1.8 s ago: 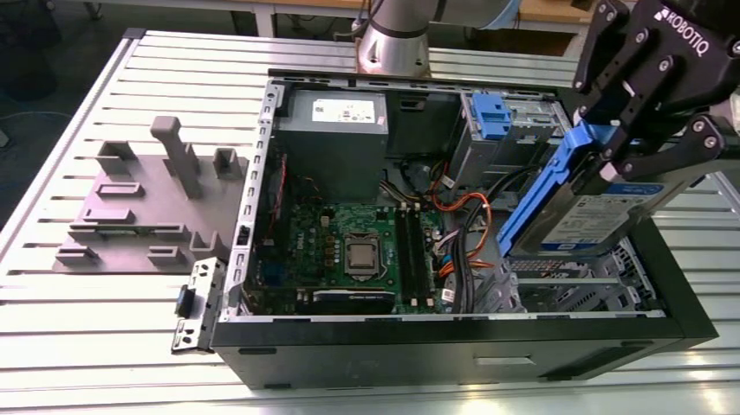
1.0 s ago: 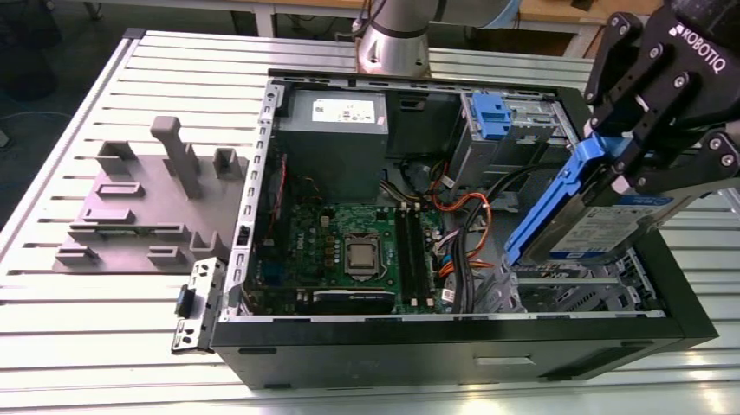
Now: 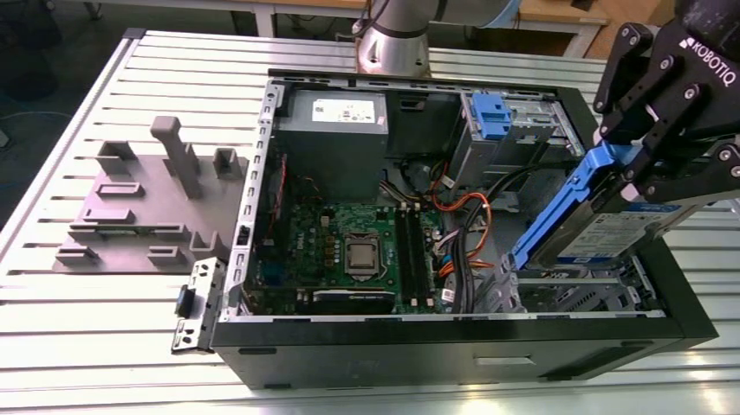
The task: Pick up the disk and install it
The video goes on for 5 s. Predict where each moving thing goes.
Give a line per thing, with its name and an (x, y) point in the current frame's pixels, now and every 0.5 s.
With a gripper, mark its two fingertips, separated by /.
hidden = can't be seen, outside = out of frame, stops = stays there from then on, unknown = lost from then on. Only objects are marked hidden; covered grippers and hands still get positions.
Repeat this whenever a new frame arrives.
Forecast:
hard disk in blue caddy: (615, 210) (614, 212) (612, 215) (610, 218) (607, 221) (604, 224) (579, 247) (548, 276) (535, 287) stops
gripper: (591, 175)/(605, 203) (591, 178)/(604, 206) (589, 181)/(602, 208) (586, 185)/(598, 213) (581, 191)/(593, 218) (579, 193)/(591, 221) (578, 194)/(591, 221) (577, 190)/(593, 225) (573, 195)/(588, 230) (568, 202)/(581, 235) (567, 220)/(570, 229)

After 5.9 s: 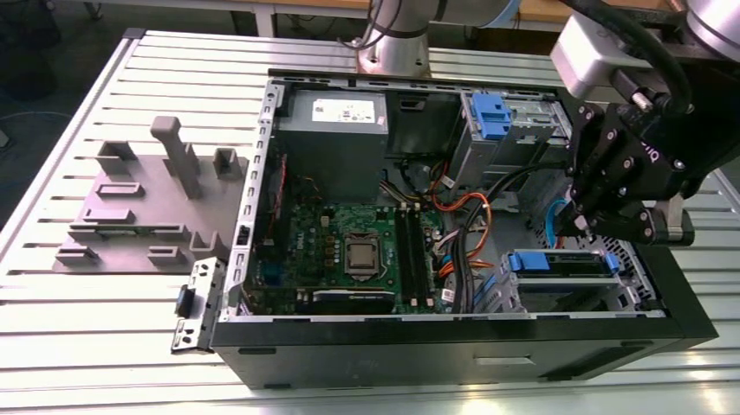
gripper: (565, 228)/(566, 229) (564, 230)/(564, 231) (559, 236)/(559, 236) (554, 241)/(554, 241) (550, 245)/(550, 246) (549, 247)/(549, 247) (549, 247)/(549, 248) (549, 247)/(549, 248) (556, 247)/(556, 248) (577, 248)/(578, 248) (591, 248)/(591, 249)

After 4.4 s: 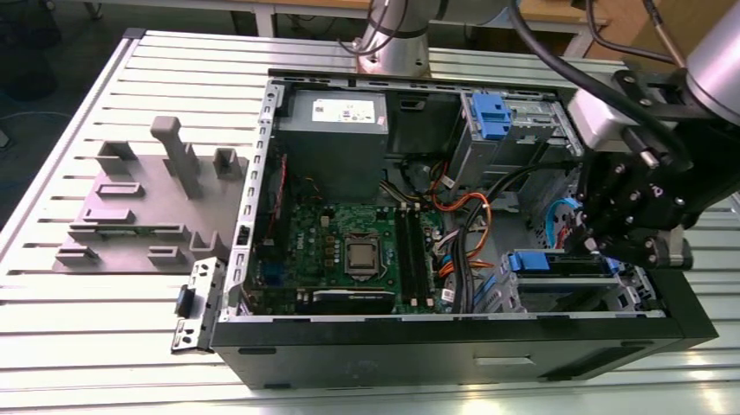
gripper: (573, 248)/(574, 248) (590, 248)/(590, 249) (592, 248)/(592, 248) (599, 241)/(600, 241) (604, 236)/(605, 236) (604, 235)/(604, 236) (604, 235)/(604, 236) (607, 235)/(607, 236) (617, 234)/(618, 235) (618, 230)/(618, 231) (612, 226)/(612, 226)

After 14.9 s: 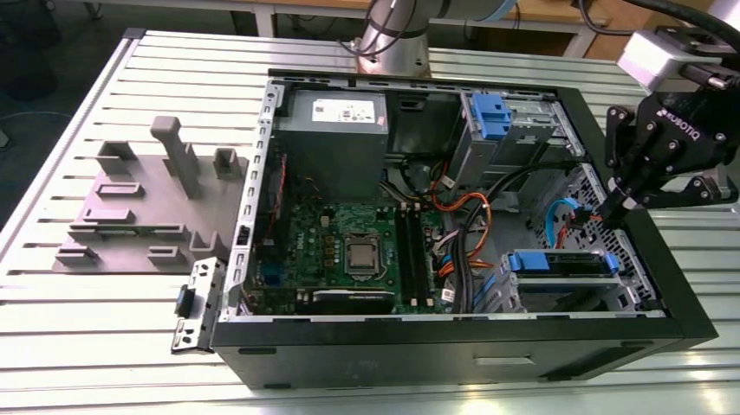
gripper: (610, 214)/(611, 215) (608, 214)/(613, 219) (606, 212)/(615, 223) (606, 211)/(615, 221) (605, 211)/(614, 221) (608, 215)/(617, 225) (608, 217)/(617, 227) (610, 219)/(614, 224) (607, 217)/(612, 222) (602, 220)/(607, 224) (602, 226)/(607, 231)

